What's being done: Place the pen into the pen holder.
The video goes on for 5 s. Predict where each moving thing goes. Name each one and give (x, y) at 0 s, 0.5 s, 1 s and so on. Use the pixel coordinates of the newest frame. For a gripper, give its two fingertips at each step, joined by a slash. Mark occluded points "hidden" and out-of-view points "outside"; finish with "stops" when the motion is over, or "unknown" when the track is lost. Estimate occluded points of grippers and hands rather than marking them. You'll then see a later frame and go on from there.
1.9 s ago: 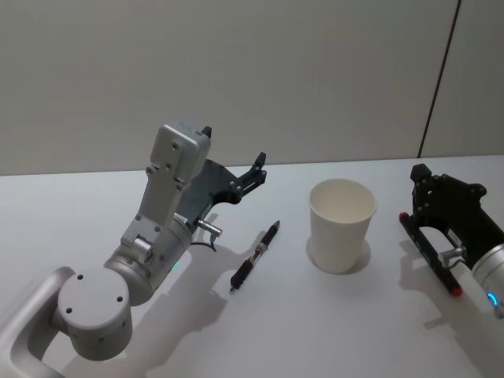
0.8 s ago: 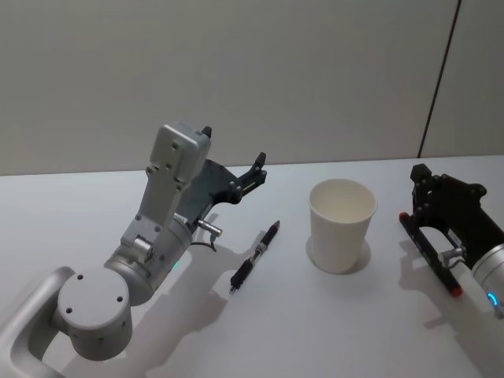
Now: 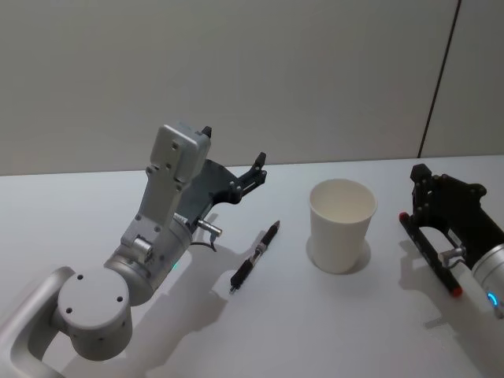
robot's right gripper: (415, 168)/(417, 168) (409, 168)/(420, 165) (395, 171)/(432, 159) (388, 175)/(441, 158) (430, 152)/(484, 140) (472, 141)/outside (447, 168)/(498, 159) (424, 189)/(473, 177) (399, 208)/(445, 195) (385, 223)/(430, 210) (385, 230)/(430, 218)

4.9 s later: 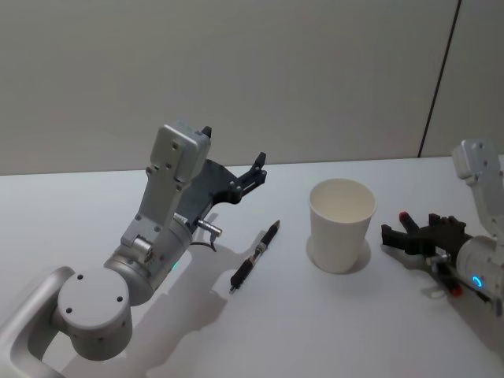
black marker with red ends: (430, 254) (430, 254) (430, 254) (430, 254) (430, 254) (430, 254) (430, 254) (430, 255) (430, 255) (429, 246) (431, 213)
robot's right gripper: (385, 229)/(429, 217) (389, 229)/(427, 220) (391, 229)/(424, 222) (393, 229)/(421, 223) (395, 229)/(419, 224) (397, 230)/(417, 225) (400, 229)/(415, 226) (402, 229)/(413, 226) (404, 229)/(413, 227) (402, 224)/(411, 221) (406, 179)/(415, 177)

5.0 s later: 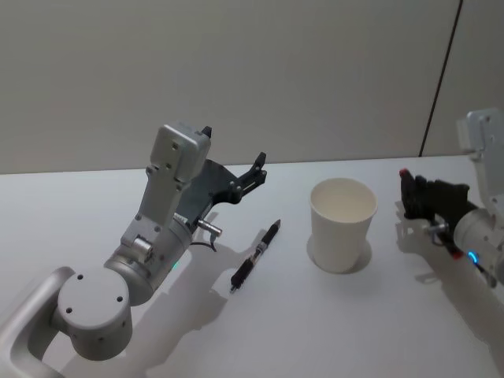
black marker with red ends: (431, 213) (441, 164) (453, 114) (444, 83) (396, 86) (344, 102) (318, 119) (329, 123) (339, 129) (340, 143) (337, 159)
robot's right gripper: (406, 179)/(415, 177) (420, 124)/(431, 121) (442, 60)/(455, 56) (424, 38)/(436, 35) (371, 43)/(382, 39) (309, 63)/(320, 58) (287, 82)/(297, 76) (305, 82)/(315, 76) (316, 90)/(326, 84) (314, 105)/(325, 100) (311, 125)/(321, 120)

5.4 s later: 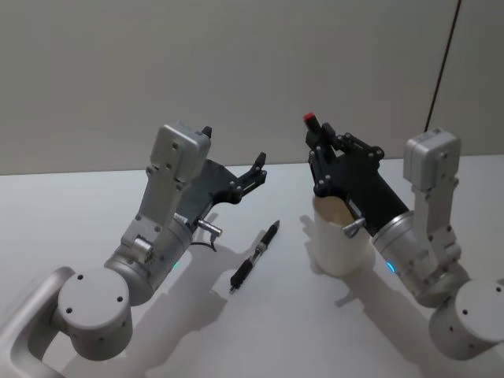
black marker with red ends: (335, 172) (340, 182) (345, 191) (347, 204) (347, 215) stops
white cup: (345, 228) (350, 231) (354, 234) (356, 234) stops
robot's right gripper: (311, 133)/(321, 128) (317, 143)/(327, 138) (323, 153)/(333, 148) (318, 158)/(339, 147) (307, 165)/(350, 143) (327, 145)/(379, 120) (414, 87)/(471, 66) (437, 73)/(495, 53) (381, 129)/(430, 99) (348, 173)/(389, 138) (354, 159)/(398, 124)

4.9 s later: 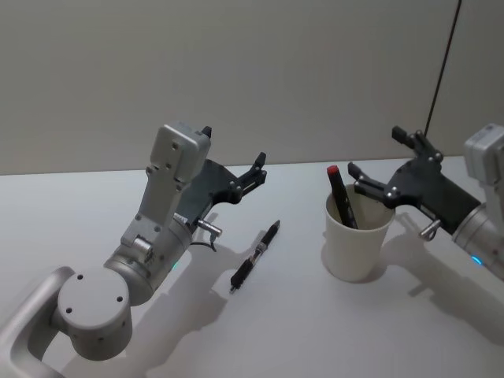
robot's right gripper: (351, 164)/(394, 129) (374, 131)/(422, 100) (400, 125)/(447, 102) (416, 146)/(460, 128) (432, 179)/(472, 163) (448, 209)/(486, 195) (433, 206)/(474, 190) (409, 196)/(455, 178) (391, 180)/(443, 162) (387, 175)/(441, 158) (387, 175)/(441, 158)

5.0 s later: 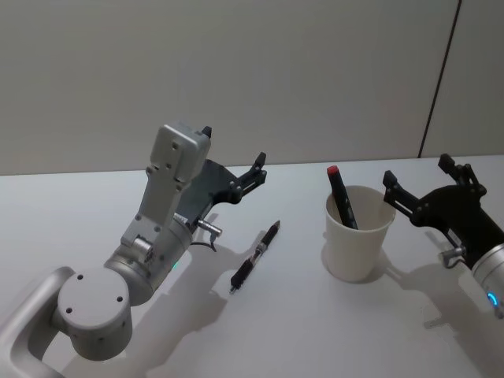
robot's left gripper: (209, 133)/(259, 158) (211, 130)/(263, 155) (214, 148)/(266, 174) (226, 199)/(274, 226) (230, 224)/(275, 252) (228, 239)/(271, 268) (226, 248)/(268, 278) (226, 254)/(267, 284) (226, 261)/(268, 289) (224, 260)/(266, 286) (218, 248)/(262, 272)

